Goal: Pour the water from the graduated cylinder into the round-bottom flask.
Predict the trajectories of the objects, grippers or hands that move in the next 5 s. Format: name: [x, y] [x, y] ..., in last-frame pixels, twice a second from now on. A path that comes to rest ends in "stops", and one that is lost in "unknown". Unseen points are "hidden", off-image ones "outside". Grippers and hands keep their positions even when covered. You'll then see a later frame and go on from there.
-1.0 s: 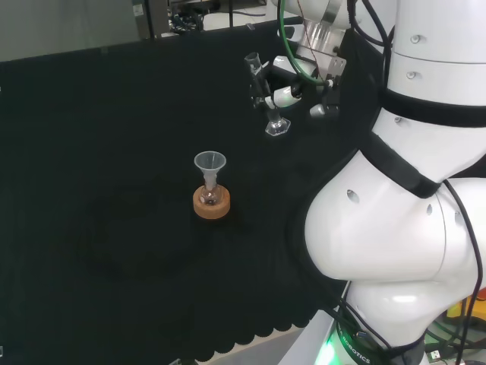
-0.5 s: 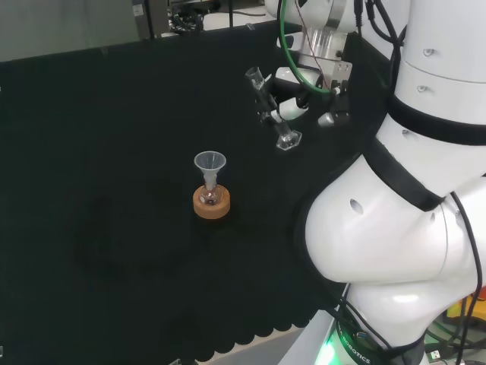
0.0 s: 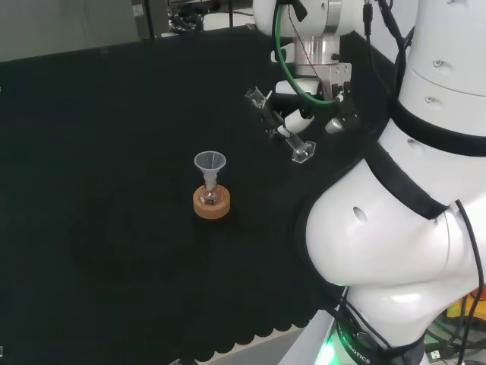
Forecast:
clear graduated cylinder: [278, 124] [279, 140] [275, 152] [272, 158] [269, 157] [268, 157] [267, 155] [265, 154] [264, 154] [265, 150] [266, 149]
robot's hand: [271, 135] [275, 153] [272, 168] [270, 172] [268, 172] [267, 173] [268, 169] [267, 168] [268, 168] [268, 164] [271, 162]

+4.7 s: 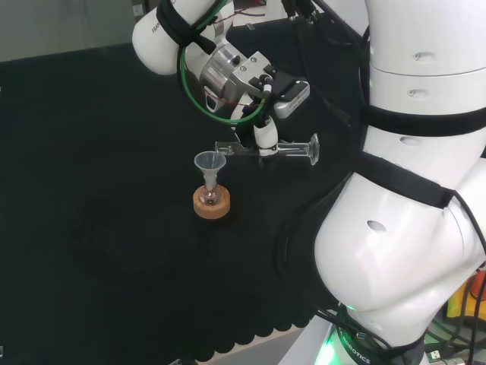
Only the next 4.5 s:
clear graduated cylinder: [266, 149] [266, 149] [267, 148] [266, 147] [265, 145] [265, 143] [264, 142] [262, 142] [263, 140] [264, 136]
robot's hand: [269, 163] [271, 163] [272, 162] [272, 162] [271, 159] [272, 156] [272, 154] [268, 156] [268, 154] [265, 149]

